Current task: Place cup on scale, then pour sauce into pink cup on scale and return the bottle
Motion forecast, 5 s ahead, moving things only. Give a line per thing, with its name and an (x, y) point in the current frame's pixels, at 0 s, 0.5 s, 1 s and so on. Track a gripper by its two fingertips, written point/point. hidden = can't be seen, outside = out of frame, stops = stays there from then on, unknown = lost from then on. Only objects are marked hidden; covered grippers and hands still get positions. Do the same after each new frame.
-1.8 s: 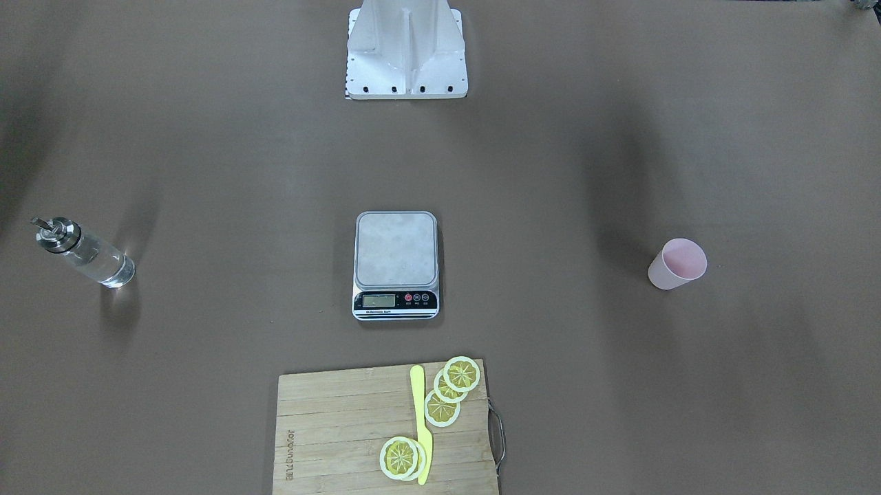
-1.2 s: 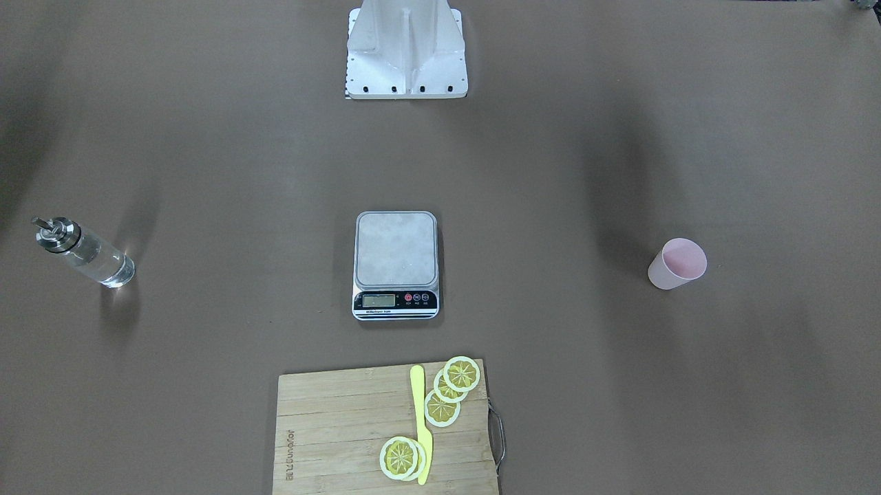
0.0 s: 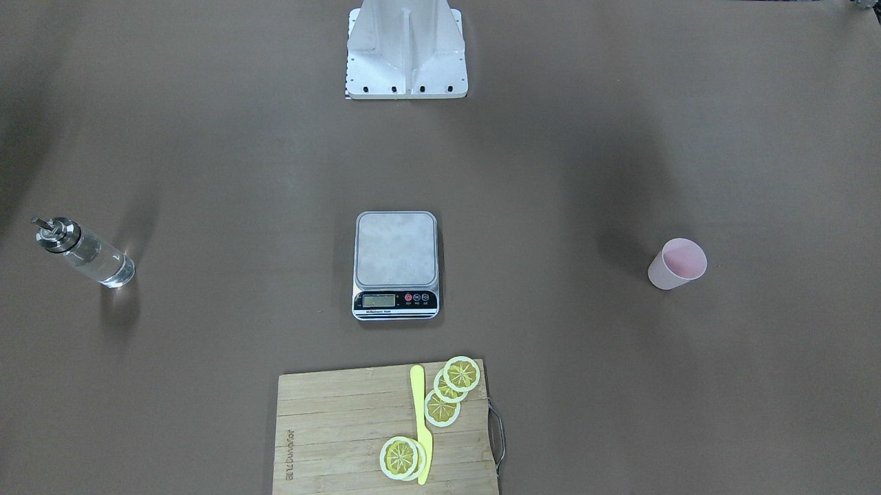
pink cup: (677, 264) (677, 264) (677, 264) (677, 264) (677, 264) (677, 264) (677, 264) (671, 263) (653, 259) (636, 255) (599, 247)
robot's left gripper: outside (877, 214)/(825, 217) (807, 225)/(758, 228) (769, 232)/(723, 235) (746, 243)/(702, 247) (736, 253)/(697, 258) (716, 258)/(682, 262) (703, 259)/(679, 261) (689, 261)/(687, 261) (676, 257)/(674, 257) (616, 241)/(615, 241)

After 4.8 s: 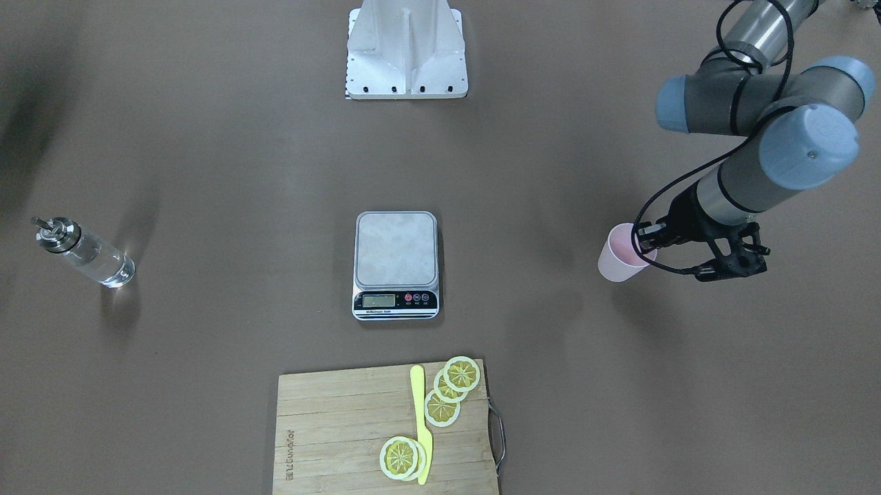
pink cup: (625, 253) (552, 237) (482, 221) (440, 220) (416, 221) stops
robot's left gripper: (644, 250)/(642, 250) (565, 228)/(564, 228) (500, 215)/(499, 215) (450, 213)/(448, 214) (433, 213)/(432, 213) (431, 219)/(429, 219) (437, 218)/(422, 221) (454, 212)/(406, 219) (471, 211)/(420, 218) (505, 212)/(456, 219) (510, 214)/(462, 220)
robot's right gripper: outside outside (21, 215)/outside (56, 211)/(9, 235) (81, 220)/(34, 247) (92, 228)/(46, 257) (102, 230)/(56, 260) (104, 235)/(57, 264) (109, 239)/(62, 269) (111, 245)/(65, 273) (110, 250)/(70, 275)

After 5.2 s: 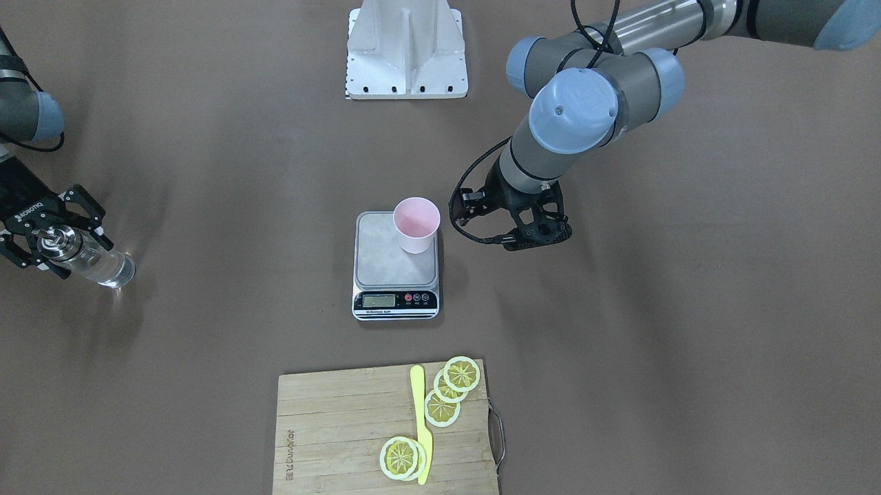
clear glass bottle with metal spout: (88, 257) (92, 255) (96, 253) (95, 256) (96, 260) (103, 266) (119, 265) (145, 256) (181, 246) (224, 235) (257, 223)
robot's left gripper: (509, 213)/(462, 220) (504, 211)/(457, 217) (515, 208)/(469, 213) (571, 217)/(520, 220) (612, 223)/(561, 224) (687, 230)/(635, 231) (788, 233)/(733, 231) outside/(824, 232) outside outside outside
robot's right gripper: (111, 250)/(71, 275) (117, 246)/(77, 273) (119, 247)/(85, 270) (118, 248)/(85, 270) (122, 254)/(84, 276) (129, 267)/(88, 290) (141, 261)/(97, 285) (167, 255)/(121, 280) (206, 244)/(163, 268) (244, 231)/(207, 255) (287, 222)/(255, 246)

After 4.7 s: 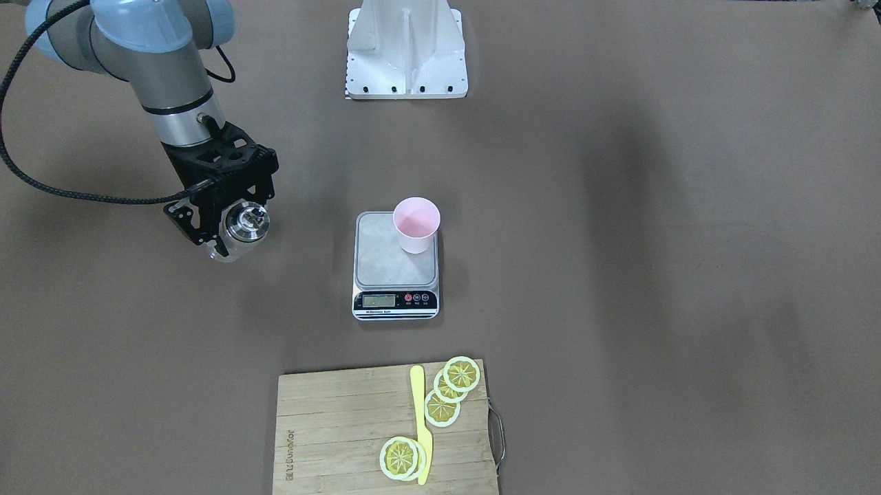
clear glass bottle with metal spout: (240, 231) (268, 219) (295, 208) (301, 208) (308, 209) (319, 213) (325, 213) (326, 211) (326, 209) stops
robot's right gripper: (260, 229)/(225, 253) (298, 216)/(268, 239) (314, 206)/(286, 229) (315, 202)/(287, 224) (324, 208)/(298, 228) (335, 211)/(311, 231) (343, 215)/(320, 234) (346, 215)/(324, 234) (340, 212)/(319, 229) (337, 204)/(317, 220) (333, 201)/(313, 217)

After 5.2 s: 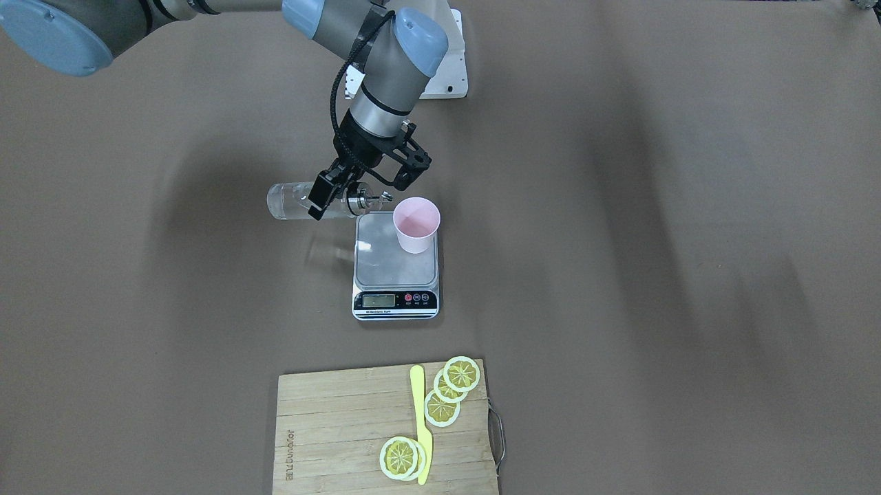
clear glass bottle with metal spout: (325, 201) (326, 199) (327, 198) (327, 196) (324, 192) (324, 188) (324, 185) (324, 183) (325, 182) (326, 181) (331, 185)
robot's right gripper: (334, 201)/(315, 217) (340, 203)/(322, 219) (336, 199)/(319, 215) (337, 198)/(320, 213) (332, 193)/(317, 208) (329, 189)/(314, 204) (333, 188)/(319, 203) (332, 186)/(320, 201) (330, 184)/(318, 198) (331, 183)/(319, 198) (339, 187)/(326, 202)

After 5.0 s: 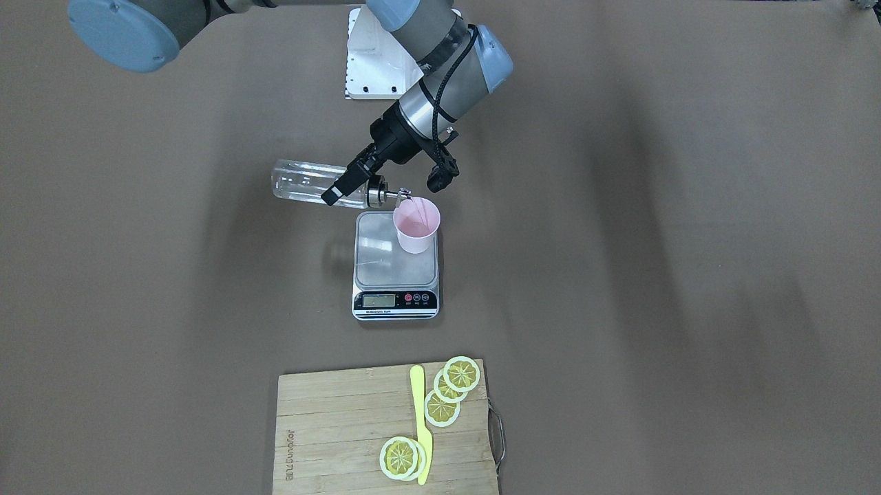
clear glass bottle with metal spout: (332, 184) (323, 193) (315, 202) (298, 216) (273, 236) (246, 245) (218, 247) (164, 252) (99, 258) (77, 258) (54, 258)
robot's right gripper: (338, 187)/(325, 201) (338, 188)/(324, 202) (330, 196)/(313, 210) (311, 222)/(289, 237) (288, 238)/(261, 256) (271, 245)/(240, 266) (239, 248)/(205, 270) (197, 248)/(157, 271) (129, 261)/(81, 281) (106, 263)/(58, 282) (85, 264)/(36, 283)

